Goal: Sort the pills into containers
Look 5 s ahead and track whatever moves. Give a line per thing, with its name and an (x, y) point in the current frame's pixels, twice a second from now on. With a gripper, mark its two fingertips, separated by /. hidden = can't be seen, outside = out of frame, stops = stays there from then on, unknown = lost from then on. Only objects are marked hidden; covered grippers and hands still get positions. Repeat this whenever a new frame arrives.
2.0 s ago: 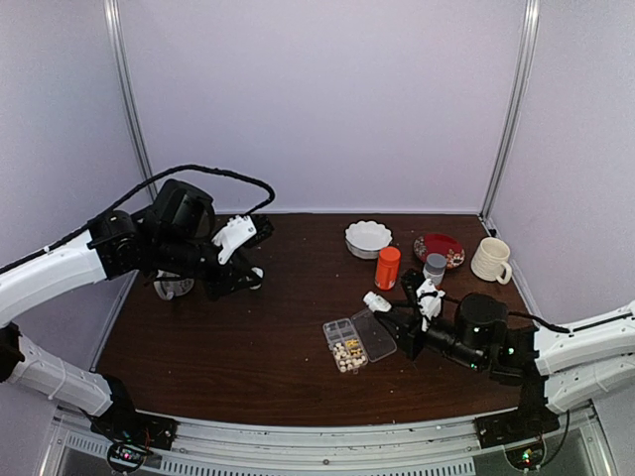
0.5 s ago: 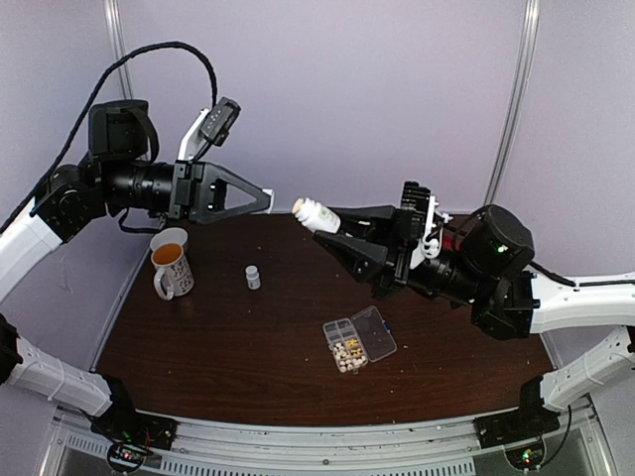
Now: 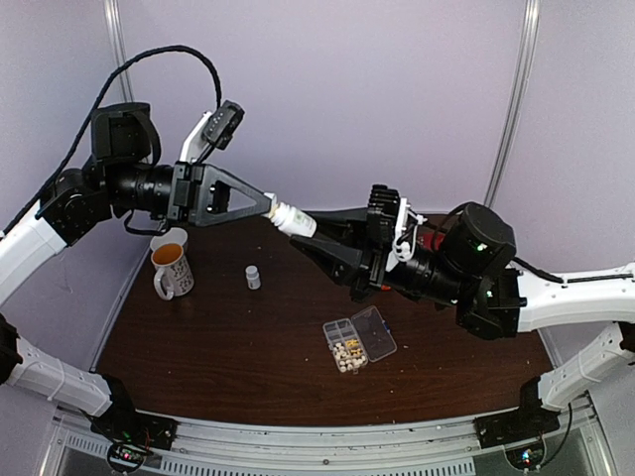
white pill bottle: (292, 220) (286, 214) (288, 227) (291, 230) (295, 233) (298, 237) (301, 239) (300, 242) (298, 244) (295, 249) (290, 259)
white bottle cap: (270, 205) (266, 205) (271, 220) (276, 224) (281, 227) (285, 233) (287, 235) (286, 237) (284, 236) (281, 240) (277, 253)
robot's left gripper: (273, 205)/(270, 205) (270, 207)/(267, 206) (273, 222)/(271, 221) (278, 230)/(279, 228) (284, 227)/(286, 224) (286, 238)/(290, 234) (287, 235)/(291, 233) (286, 238)/(287, 242) (284, 235)/(282, 247) (288, 236)/(284, 250) (284, 250)/(278, 265)
robot's right gripper: (293, 235)/(300, 216) (286, 231)/(294, 213) (288, 244)/(294, 226) (292, 249)/(298, 232) (298, 245)/(304, 228) (301, 253)/(306, 238) (300, 252)/(306, 237) (299, 258)/(302, 246) (298, 259)/(299, 249) (299, 260)/(300, 252) (293, 271)/(294, 265)

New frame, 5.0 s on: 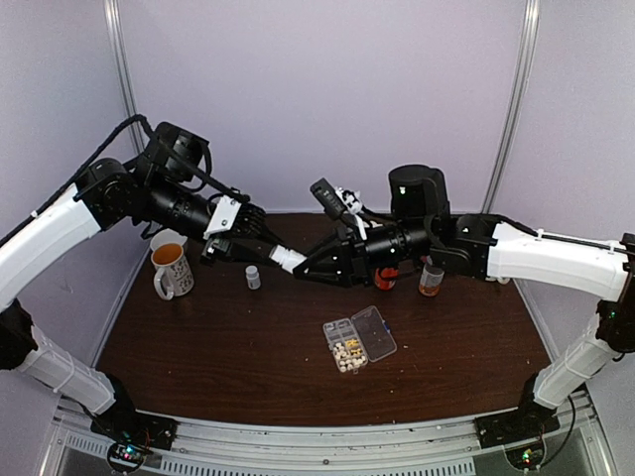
white pill bottle: (290, 260) (295, 261) (296, 262) (297, 264) (292, 253) (286, 242) (297, 242) (315, 247) (318, 242) (313, 237) (307, 235)
white bottle cap: (277, 254) (281, 255) (281, 256) (281, 258) (277, 246) (273, 234) (282, 235) (301, 240) (304, 235) (299, 230) (293, 227)
robot's left gripper: (284, 250)/(278, 265) (287, 250)/(282, 266) (291, 246)/(286, 264) (291, 254)/(285, 271) (287, 237)/(280, 258) (307, 232)/(295, 273) (305, 224)/(291, 288) (279, 205)/(280, 266) (281, 188)/(289, 220) (284, 213)/(290, 232) (289, 225)/(293, 238)
robot's right gripper: (293, 271)/(294, 265) (298, 272)/(297, 266) (302, 271)/(301, 260) (300, 277)/(301, 265) (294, 263)/(292, 255) (288, 252)/(288, 244) (300, 257)/(300, 247) (318, 260)/(320, 249) (321, 256)/(324, 244) (312, 250)/(316, 237) (305, 247)/(308, 234)

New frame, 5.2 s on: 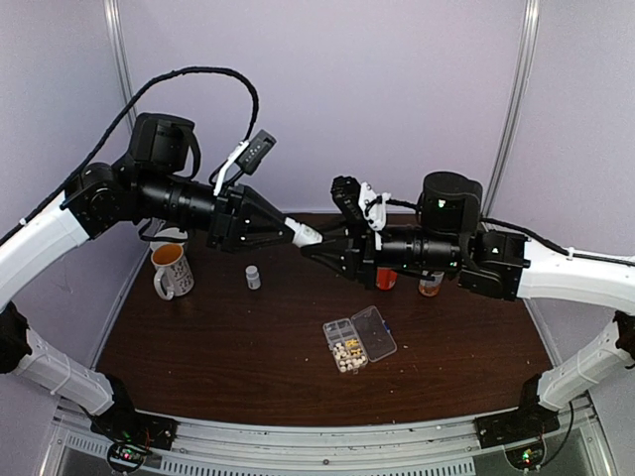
white pill bottle: (305, 235) (304, 235) (304, 236) (302, 236) (300, 236) (299, 237) (304, 243) (308, 245) (304, 246) (299, 257) (300, 254)
white bottle cap: (291, 227) (290, 227) (290, 228) (289, 228) (286, 229) (284, 230) (289, 235) (294, 236) (290, 237) (286, 250) (286, 247)
robot's left gripper: (290, 226)/(293, 237) (289, 226)/(292, 240) (286, 222)/(290, 234) (286, 223)/(289, 232) (284, 226)/(286, 231) (283, 226)/(286, 230) (289, 235)/(290, 241) (297, 228)/(293, 242) (294, 233)/(289, 249) (291, 247)/(284, 261) (298, 237)/(276, 281)
robot's right gripper: (303, 248)/(307, 234) (303, 248)/(307, 235) (303, 248)/(307, 235) (303, 249)/(307, 235) (301, 249)/(305, 236) (298, 249)/(304, 235) (303, 260)/(305, 248) (311, 256)/(311, 248) (309, 257)/(307, 252) (306, 267)/(304, 264) (305, 261)/(304, 257)

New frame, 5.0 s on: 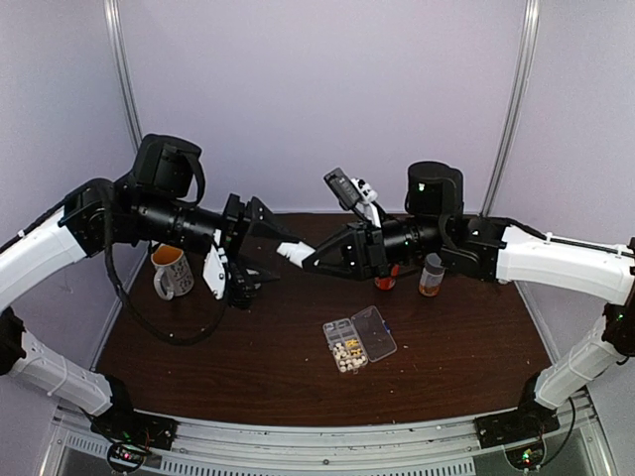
white pill bottle: (299, 255) (316, 235) (318, 229) (301, 230) (298, 231) (296, 232) (296, 232) (296, 234) (295, 241) (295, 252) (295, 262)
white bottle cap: (285, 248) (303, 228) (302, 223) (285, 225) (282, 226) (281, 227) (281, 227) (281, 229) (279, 234) (280, 246) (282, 257)
robot's left gripper: (298, 240)/(279, 277) (266, 188)/(266, 257) (264, 192)/(274, 204) (277, 224)/(286, 223) (281, 228)/(290, 226) (280, 227)/(287, 225) (278, 228)/(283, 227) (279, 230)/(282, 231) (280, 231)/(277, 243) (284, 242)/(279, 259) (287, 257)/(280, 271)
robot's right gripper: (305, 263)/(304, 259) (321, 249)/(322, 241) (320, 243)/(324, 228) (303, 240)/(308, 224) (299, 242)/(304, 226) (298, 244)/(304, 228) (298, 242)/(303, 227) (295, 249)/(299, 233) (295, 257)/(296, 244) (298, 268)/(298, 258) (299, 279)/(299, 274)

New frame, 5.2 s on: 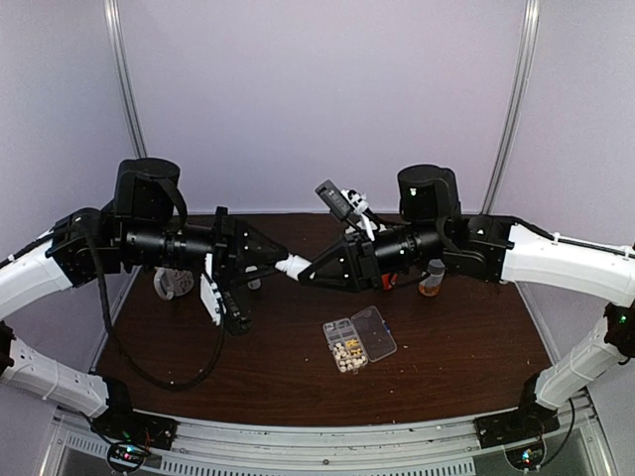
white pill bottle: (296, 267) (300, 248) (318, 233) (310, 226) (292, 231) (289, 232) (286, 234) (283, 234) (282, 240) (284, 249) (281, 248)
white bottle cap: (283, 262) (287, 242) (304, 226) (295, 221) (278, 226) (276, 227) (273, 228) (268, 229) (267, 235) (269, 244) (268, 242)
robot's left gripper: (288, 258)/(282, 268) (280, 225)/(267, 274) (232, 149)/(253, 205) (260, 210)/(267, 225) (270, 225)/(275, 227) (271, 230)/(276, 231) (271, 229)/(275, 230) (271, 231)/(273, 233) (269, 225)/(267, 238) (275, 243)/(270, 261) (272, 238)/(267, 246)
robot's right gripper: (299, 278)/(300, 274) (305, 259)/(307, 253) (322, 249)/(325, 237) (310, 239)/(315, 224) (292, 241)/(298, 225) (289, 243)/(295, 226) (288, 243)/(293, 227) (287, 246)/(293, 229) (283, 249)/(286, 234) (289, 267)/(289, 258) (284, 260)/(285, 257)

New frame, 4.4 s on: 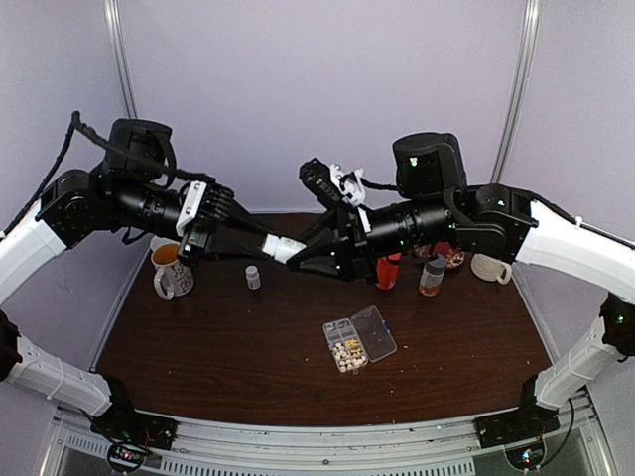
white pill bottle: (285, 250) (282, 248) (289, 247) (302, 246) (305, 241) (298, 236) (291, 236) (287, 237) (283, 237) (284, 240) (289, 249)
white bottle cap: (269, 244) (268, 242) (276, 242) (288, 242) (291, 237) (283, 231) (277, 231) (274, 233) (269, 232) (270, 232) (278, 240)
robot's left gripper: (274, 237)/(269, 255) (274, 244)/(269, 255) (273, 218)/(262, 249) (231, 146)/(249, 211) (255, 205)/(263, 210) (271, 231)/(277, 229) (272, 233)/(278, 231) (276, 235)/(278, 234) (270, 231)/(272, 235) (272, 229)/(273, 238) (275, 241)/(280, 249)
robot's right gripper: (288, 263)/(289, 251) (286, 266)/(287, 261) (286, 257)/(288, 253) (314, 254)/(317, 243) (305, 257)/(311, 241) (299, 247)/(305, 231) (289, 249)/(295, 232) (288, 249)/(294, 232) (281, 250)/(285, 235) (282, 253)/(285, 241) (308, 281)/(322, 239)

